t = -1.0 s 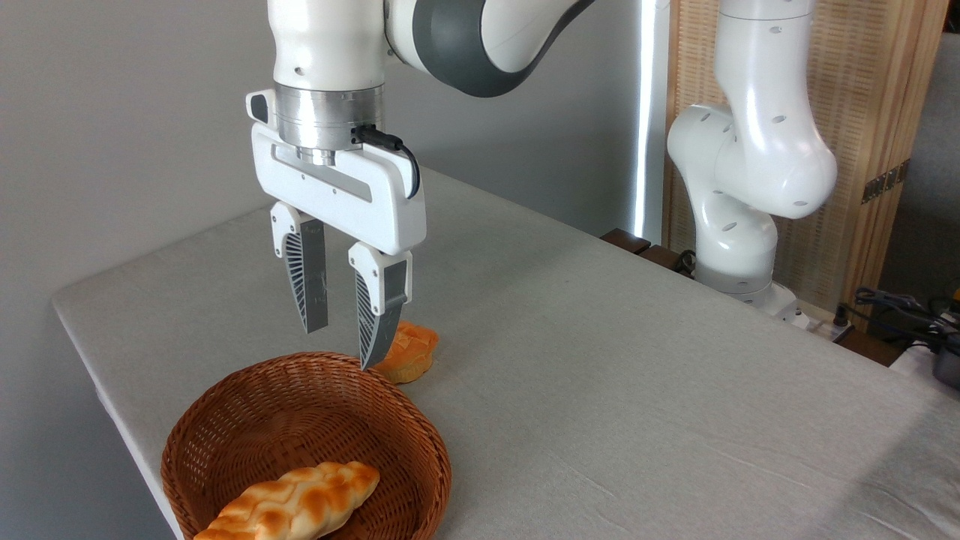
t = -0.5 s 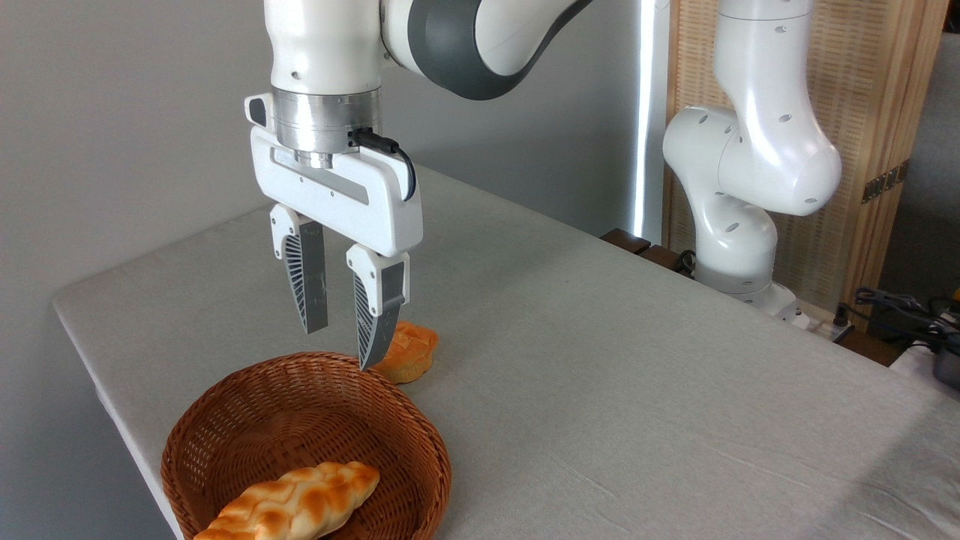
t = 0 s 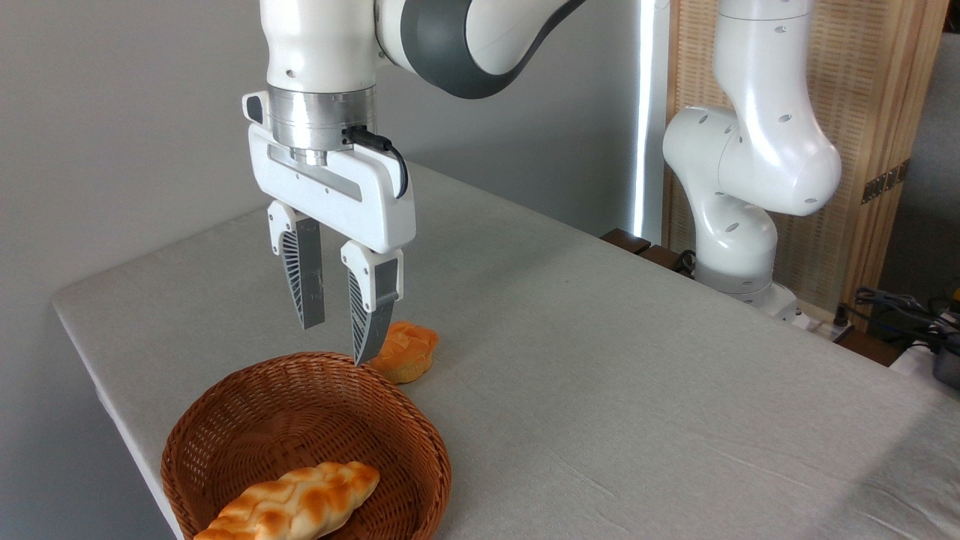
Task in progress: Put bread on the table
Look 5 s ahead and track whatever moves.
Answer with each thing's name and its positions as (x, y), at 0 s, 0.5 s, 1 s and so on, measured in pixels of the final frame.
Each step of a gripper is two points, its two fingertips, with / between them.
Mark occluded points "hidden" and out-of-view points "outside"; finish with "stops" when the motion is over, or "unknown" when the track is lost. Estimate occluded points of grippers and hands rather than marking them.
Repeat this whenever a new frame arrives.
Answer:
robot gripper: (314, 326)/(365, 363) (314, 326)/(365, 363) (314, 326)/(365, 363) (312, 330)/(365, 368) (293, 337)/(343, 378) (284, 394)/(335, 439) (276, 451)/(326, 499) (271, 486)/(321, 537) (270, 489)/(319, 538) (271, 492)/(314, 538) (278, 495)/(302, 531)

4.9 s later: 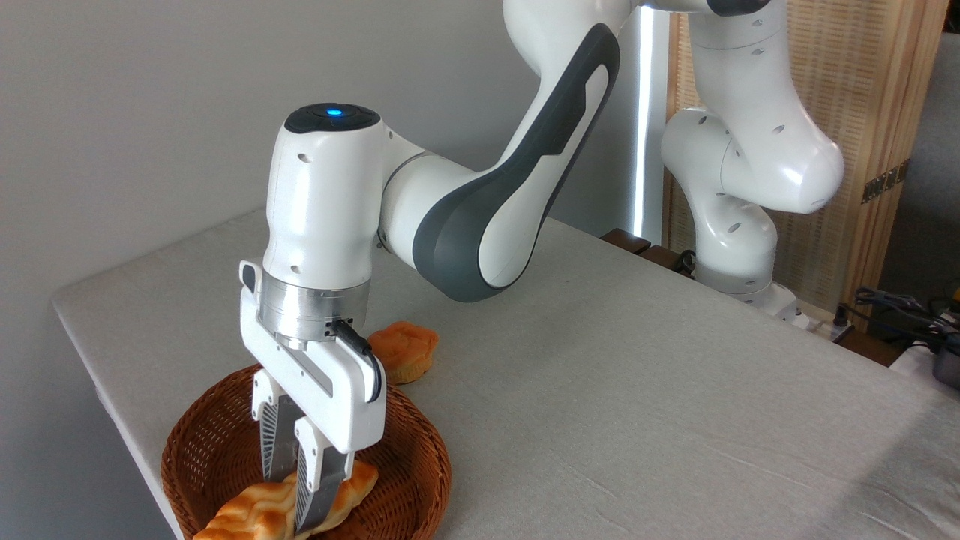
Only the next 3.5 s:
long braided bread: (285, 507) (273, 486) (283, 398) (395, 338) (438, 348) (469, 365) (478, 382) (478, 382)
robot gripper: (279, 496)/(305, 532) (271, 473)/(292, 506) (283, 383)/(306, 414) (389, 326)/(416, 350) (431, 334)/(458, 360) (452, 340)/(486, 373) (423, 338)/(468, 382) (363, 331)/(413, 377)

